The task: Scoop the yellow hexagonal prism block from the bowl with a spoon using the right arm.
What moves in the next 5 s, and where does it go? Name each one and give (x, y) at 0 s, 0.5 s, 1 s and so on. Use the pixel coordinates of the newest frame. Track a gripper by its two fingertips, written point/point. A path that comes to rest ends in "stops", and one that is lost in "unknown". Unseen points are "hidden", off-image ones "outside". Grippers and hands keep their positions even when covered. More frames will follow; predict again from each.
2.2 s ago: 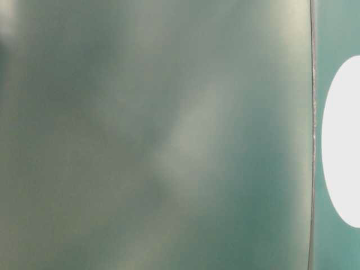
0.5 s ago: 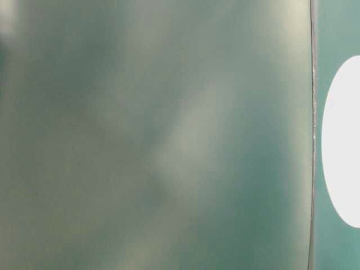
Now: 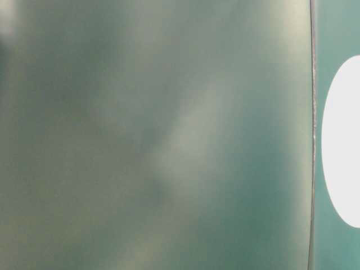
red plastic spoon: hidden hidden hidden hidden hidden (282, 44) (281, 56) (292, 72) (305, 93) (318, 88) (331, 78)
robot's right gripper: outside outside outside outside outside outside (239, 18)/(244, 25) (251, 45)/(255, 51) (270, 69)/(274, 72) (288, 65)/(291, 65) (309, 69)/(308, 65)

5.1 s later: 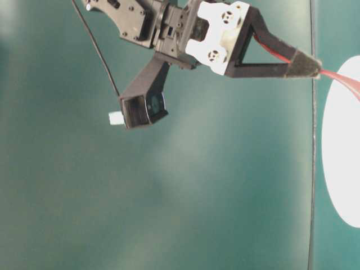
red plastic spoon: (333, 76) (335, 75) (337, 76) (343, 88) (346, 103) (338, 123) (334, 137) (335, 141) (341, 135) (342, 128) (344, 122)
robot's right gripper: (310, 70)/(309, 66) (317, 71)/(314, 68) (328, 71)/(324, 67) (334, 90)/(329, 85) (335, 110)/(330, 102) (319, 133)/(316, 123) (312, 143)/(309, 133) (312, 150)/(309, 139) (319, 142)/(315, 131) (324, 129)/(319, 120) (328, 126)/(323, 117)

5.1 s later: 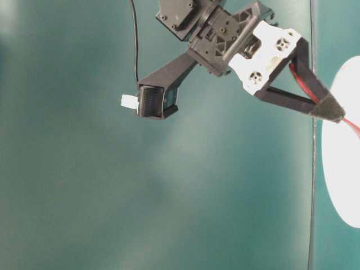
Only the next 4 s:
red plastic spoon: (344, 120) (325, 132) (272, 145) (202, 149) (144, 149) stops
yellow hexagonal prism block: hidden hidden (281, 194) (205, 186) (142, 173) stops
robot's right gripper: (328, 126)/(323, 117) (314, 127)/(310, 118) (243, 132)/(246, 125) (144, 132)/(153, 128) (116, 114)/(128, 112) (116, 114)/(128, 112) (115, 114)/(128, 112) (116, 114)/(128, 112) (119, 113)/(131, 112)

